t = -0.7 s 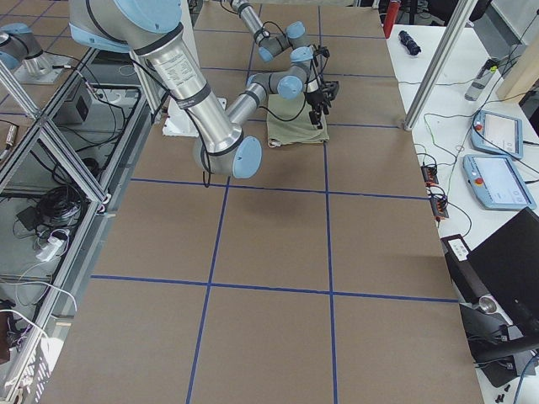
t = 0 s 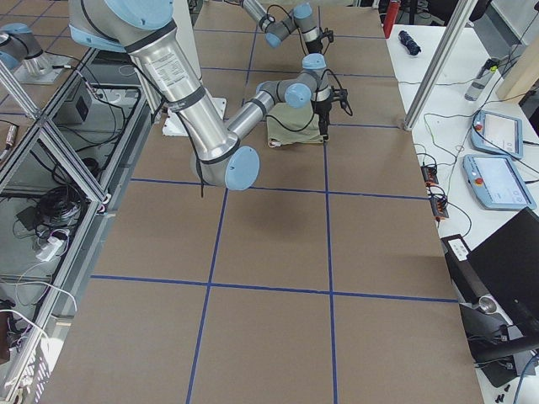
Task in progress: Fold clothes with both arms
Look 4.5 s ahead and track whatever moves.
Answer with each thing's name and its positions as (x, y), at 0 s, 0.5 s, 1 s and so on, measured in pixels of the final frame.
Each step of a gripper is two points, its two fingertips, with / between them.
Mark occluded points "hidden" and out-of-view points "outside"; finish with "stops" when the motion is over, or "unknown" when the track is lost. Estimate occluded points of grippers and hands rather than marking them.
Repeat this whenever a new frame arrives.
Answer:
robot's left gripper: (325, 59)/(322, 66) (329, 13)/(322, 22) outside outside outside stops
robot's right gripper: (329, 133)/(329, 147) (333, 176)/(342, 195) (299, 238)/(306, 265) (278, 255)/(282, 284) (276, 255)/(280, 284) (273, 258)/(276, 287) stops

